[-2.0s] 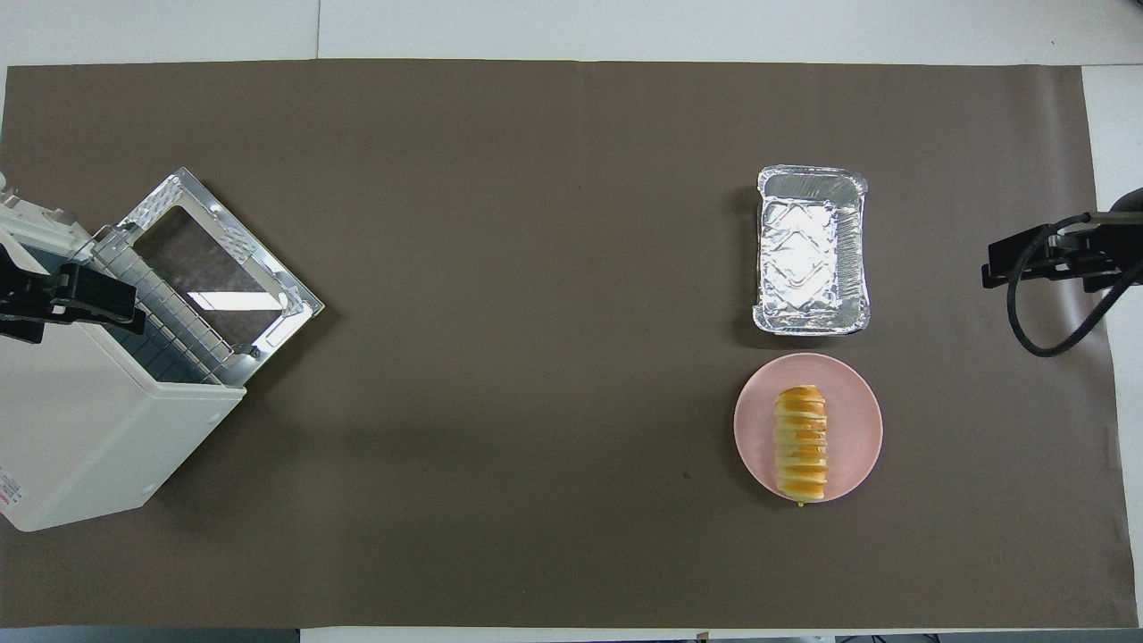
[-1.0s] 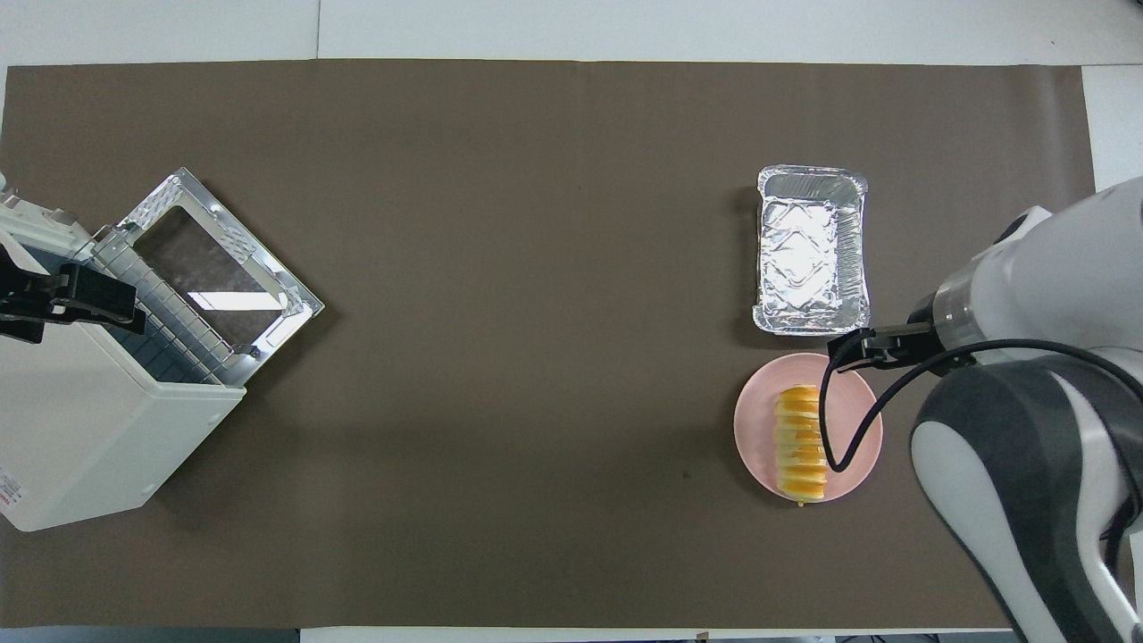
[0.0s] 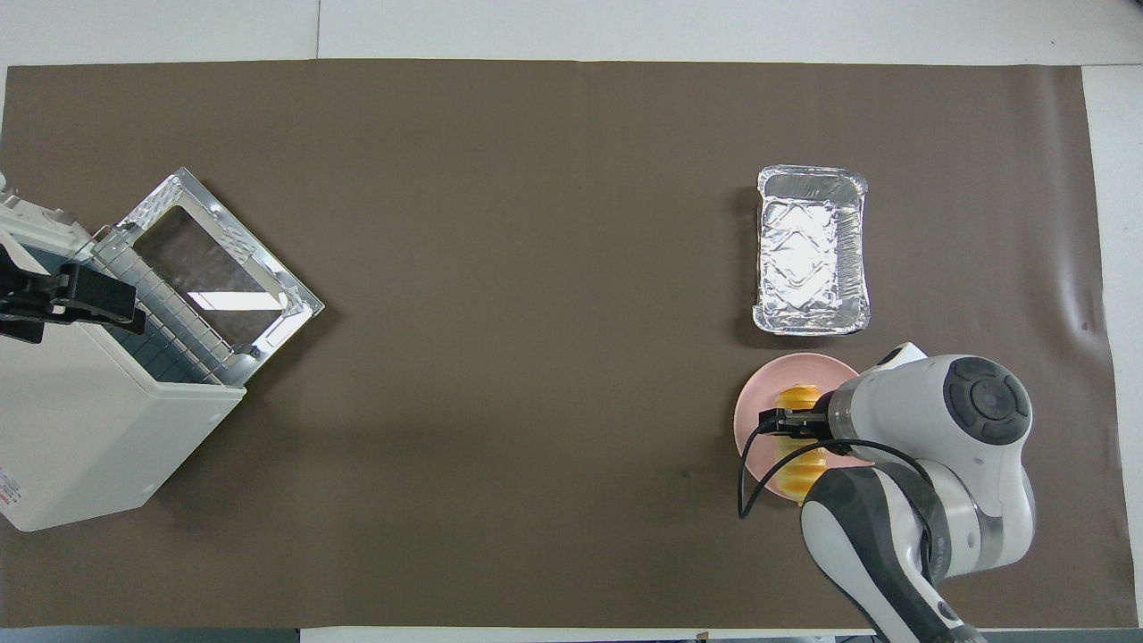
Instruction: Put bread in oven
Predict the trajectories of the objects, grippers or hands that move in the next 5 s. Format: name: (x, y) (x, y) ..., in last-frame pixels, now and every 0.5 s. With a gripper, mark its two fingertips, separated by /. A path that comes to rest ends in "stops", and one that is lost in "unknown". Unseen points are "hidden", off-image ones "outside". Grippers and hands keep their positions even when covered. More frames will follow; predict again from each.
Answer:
yellow ridged bread: (802, 443) (795, 441) (814, 413) (847, 306) (821, 246) (799, 247) (784, 259) (784, 259) (784, 259) (781, 253) (771, 236)
aluminium foil tray: (811, 250) (811, 250) (811, 250) (811, 250) (811, 250) (811, 250) (811, 250) (811, 250) (811, 250) (807, 244) (794, 226)
robot's right gripper: (823, 430)/(766, 425) (796, 428)/(788, 427) (815, 403)/(811, 402) (853, 283)/(849, 283) (827, 226)/(823, 226) (801, 234)/(797, 234) (800, 240)/(786, 240) (908, 220)/(844, 218) (901, 265)/(842, 264) (871, 274)/(848, 274) (854, 258)/(853, 258)

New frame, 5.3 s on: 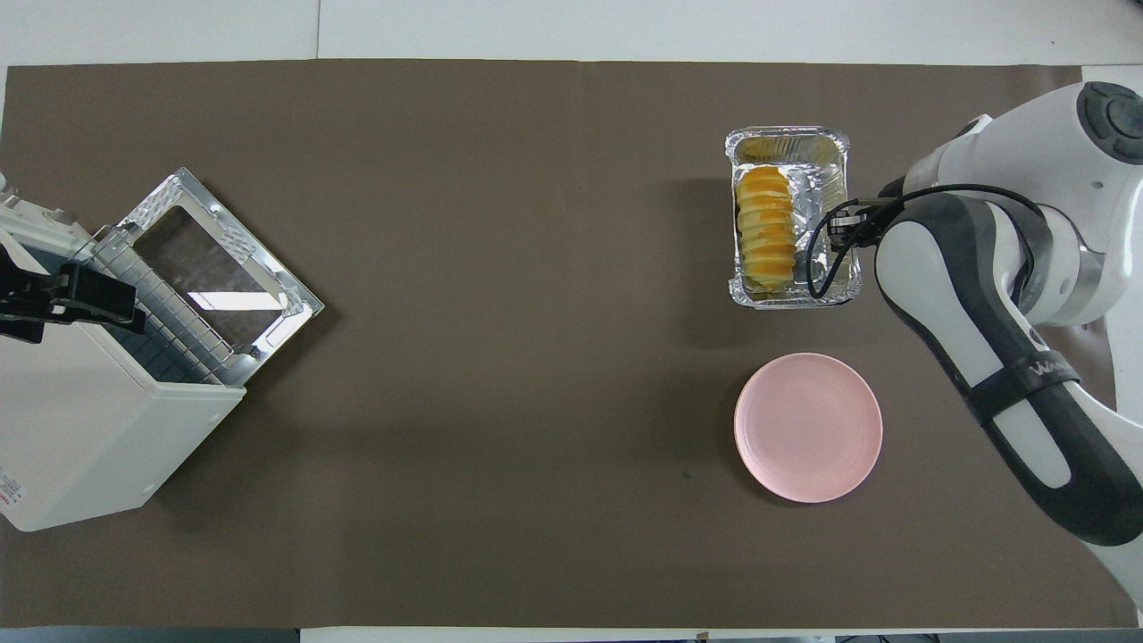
yellow ridged bread: (766, 227) (613, 232) (542, 250) (534, 263) stops
aluminium foil tray: (788, 216) (631, 223) (556, 241) (546, 256) stops
robot's left gripper: (133, 322)/(35, 331) (133, 322)/(35, 331) (133, 322)/(35, 331) (133, 322)/(35, 331) (134, 322)/(37, 331) (196, 296)/(100, 297) (421, 212)/(341, 219) (583, 237)/(510, 246) (613, 269)/(550, 277) (632, 283)/(573, 294) (618, 283)/(586, 290)
robot's right gripper: (834, 242)/(833, 242) (660, 261)/(659, 261) (613, 262)/(611, 262) (601, 276)/(587, 275) (709, 253)/(641, 251) (909, 266)/(821, 269) (1021, 276)/(929, 278) (1029, 280)/(937, 280) stops

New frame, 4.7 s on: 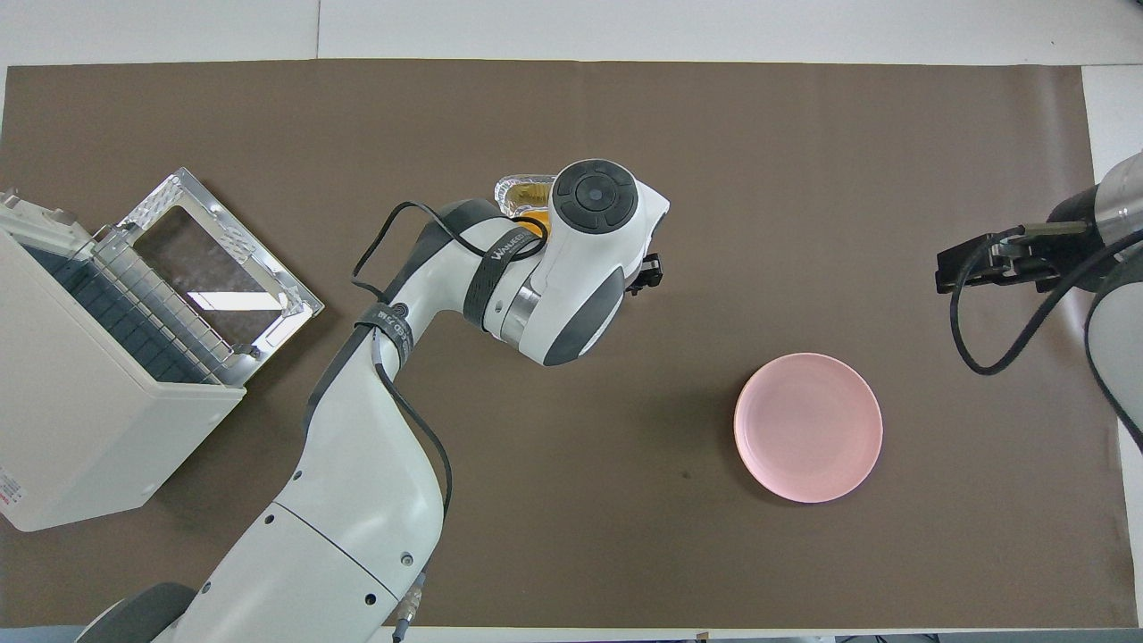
yellow ridged bread: (536, 266) (535, 267) (520, 272) (451, 273) (333, 260) (242, 266) (169, 278) (139, 294) (129, 309) (125, 319) (121, 322)
aluminium foil tray: (548, 259) (547, 260) (533, 266) (462, 263) (343, 249) (249, 255) (174, 267) (145, 282) (133, 294) (126, 300) (121, 302)
robot's left gripper: (630, 285)/(578, 295) (610, 282)/(586, 288) (583, 283)/(582, 284) (526, 270)/(525, 271) (408, 235)/(407, 236) (314, 236)/(313, 236) (233, 239)/(232, 239) (196, 252)/(195, 252) (192, 274)/(191, 275) (183, 284)/(182, 285) (179, 291)/(178, 291)

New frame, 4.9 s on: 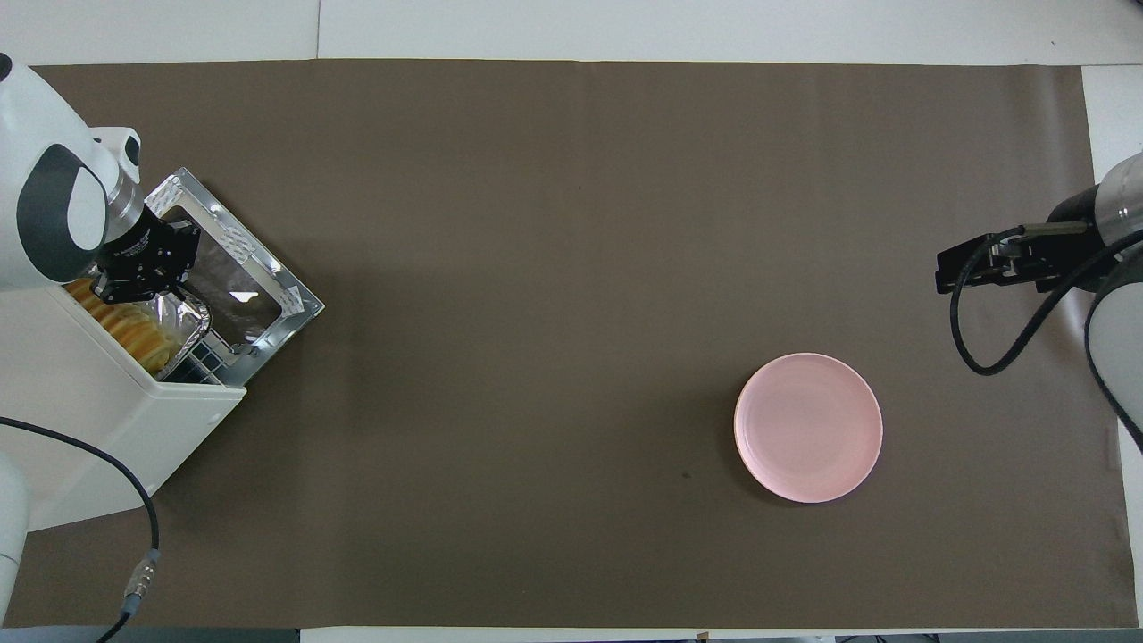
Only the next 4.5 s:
robot's left gripper: (180, 290)/(179, 291) (172, 293)/(171, 294) (173, 296)/(164, 303) (191, 264)/(130, 305) (175, 204)/(95, 237) (109, 253)/(10, 269) (86, 319)/outside (102, 311)/(3, 316) (124, 305)/(28, 308) (146, 301)/(51, 301)

